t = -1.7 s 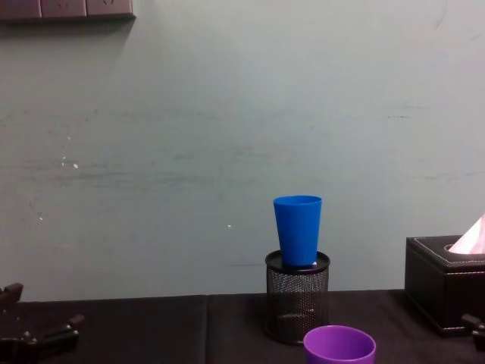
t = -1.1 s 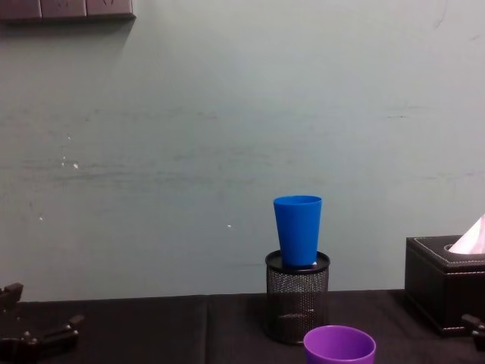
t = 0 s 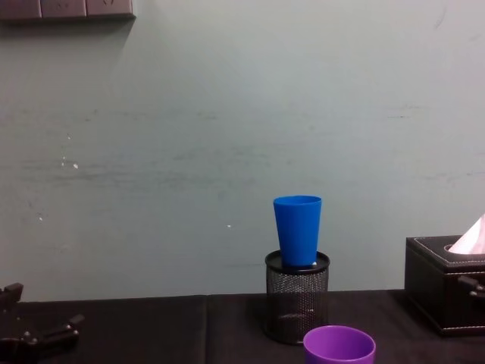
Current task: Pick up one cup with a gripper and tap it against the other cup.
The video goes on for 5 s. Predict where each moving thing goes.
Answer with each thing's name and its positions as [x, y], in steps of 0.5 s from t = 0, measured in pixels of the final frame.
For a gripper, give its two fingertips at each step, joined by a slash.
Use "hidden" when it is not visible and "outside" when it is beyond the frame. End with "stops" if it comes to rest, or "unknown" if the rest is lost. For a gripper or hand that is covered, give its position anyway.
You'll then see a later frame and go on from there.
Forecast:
purple plastic cup: [339, 361] [339, 361] [339, 361] [339, 361] [339, 361] [339, 361] [339, 361] [338, 361] [337, 356] [330, 334] [322, 296]
robot's right gripper: [462, 284]/outside [425, 342]/[464, 302] outside/[417, 346] outside/[380, 349] outside/[359, 340] outside/[341, 335] outside/[339, 336] outside/[335, 339] outside/[334, 338] [302, 328]/[326, 304] [295, 280]/[319, 260]

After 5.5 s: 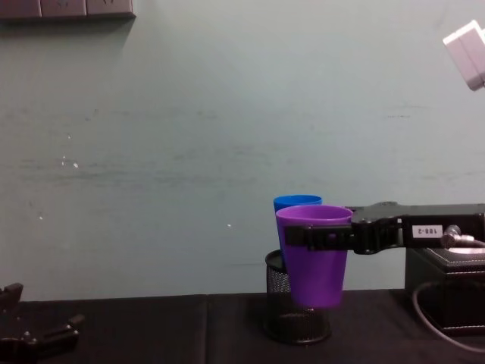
robot's right gripper: [286, 235]/[310, 220] [284, 229]/[308, 215] [285, 230]/[309, 216] [285, 230]/[309, 216] [285, 230]/[309, 216] [285, 230]/[309, 216] [285, 230]/[309, 216] [285, 230]/[309, 216] [286, 244]/[310, 229] [295, 241]/[322, 229] [293, 226]/[323, 215]

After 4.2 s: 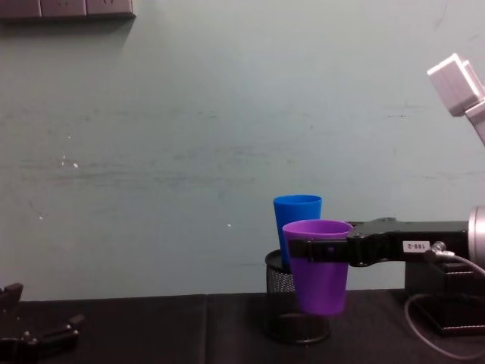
purple plastic cup: [319, 266] [318, 255] [316, 243] [315, 233] [312, 228] stops
robot's right gripper: [291, 247]/[316, 233] [297, 234]/[325, 222] [292, 225]/[321, 215] [291, 215]/[320, 207] [292, 209]/[320, 202] [287, 206]/[315, 199] stops

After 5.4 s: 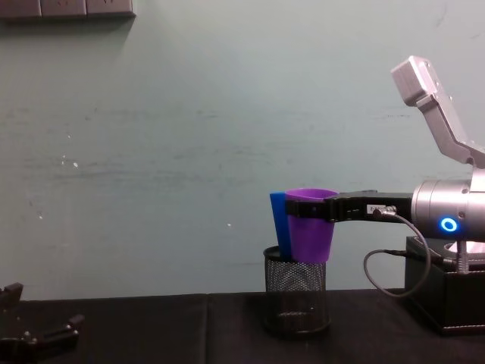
purple plastic cup: [311, 225] [311, 225] [311, 225] [311, 225] [311, 225] [312, 234] [313, 242] [316, 265] [320, 298] [324, 331] [324, 346]
robot's right gripper: [288, 207]/[316, 200] [288, 207]/[316, 200] [288, 207]/[316, 200] [288, 207]/[316, 200] [288, 207]/[316, 200] [288, 208]/[316, 201] [291, 220]/[318, 212] [287, 238]/[315, 226] [293, 284]/[318, 264] [298, 325]/[321, 300] [296, 346]/[318, 319]

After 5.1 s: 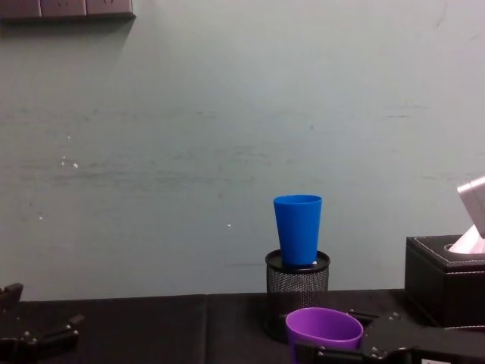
purple plastic cup: [324, 348] [324, 353] [325, 361] stops
robot's right gripper: [296, 348]/[318, 321] [298, 356]/[320, 328] outside/[320, 339] outside/[322, 337] outside/[322, 337] outside/[322, 337] outside/[321, 337] outside/[326, 333] [299, 336]/[331, 297] [354, 267]/[403, 244] [407, 282]/[464, 259]

